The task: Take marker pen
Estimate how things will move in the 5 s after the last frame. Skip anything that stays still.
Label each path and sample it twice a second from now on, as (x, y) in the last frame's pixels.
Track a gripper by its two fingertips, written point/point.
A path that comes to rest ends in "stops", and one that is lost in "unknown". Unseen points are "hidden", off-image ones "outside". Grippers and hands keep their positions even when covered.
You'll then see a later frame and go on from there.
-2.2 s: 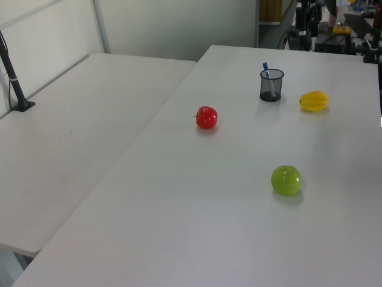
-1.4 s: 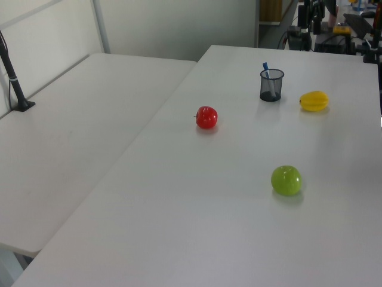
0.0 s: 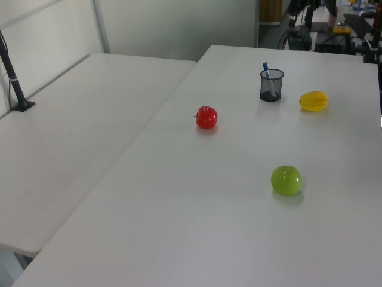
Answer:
gripper: (305, 22)/(291, 27) (292, 30)/(277, 35) (286, 40)/(272, 46) (278, 49)/(264, 55) (276, 50)/(264, 56) (274, 57)/(262, 63) (271, 60)/(261, 66) (270, 61)/(262, 66) (269, 63)/(262, 67) (268, 64)/(262, 68) (266, 65)/(263, 66)

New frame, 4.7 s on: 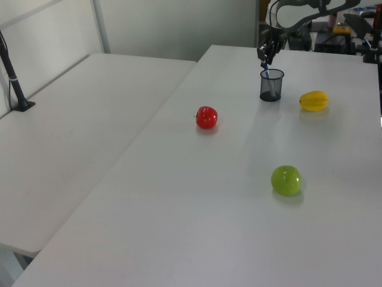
blue and white marker pen: (269, 80) (270, 80) (270, 70) (271, 59) (277, 50) (289, 56) (297, 71) (300, 99) (300, 125) (293, 134) (293, 131)
gripper: (268, 65)/(262, 67) (266, 65)/(263, 66) (266, 59)/(263, 61) (269, 42)/(266, 43) (275, 32)/(272, 32) (284, 39)/(282, 40) (287, 54)/(285, 55) (285, 85)/(283, 87) (283, 114)/(282, 116) (280, 120)/(279, 122) (280, 116)/(276, 124)

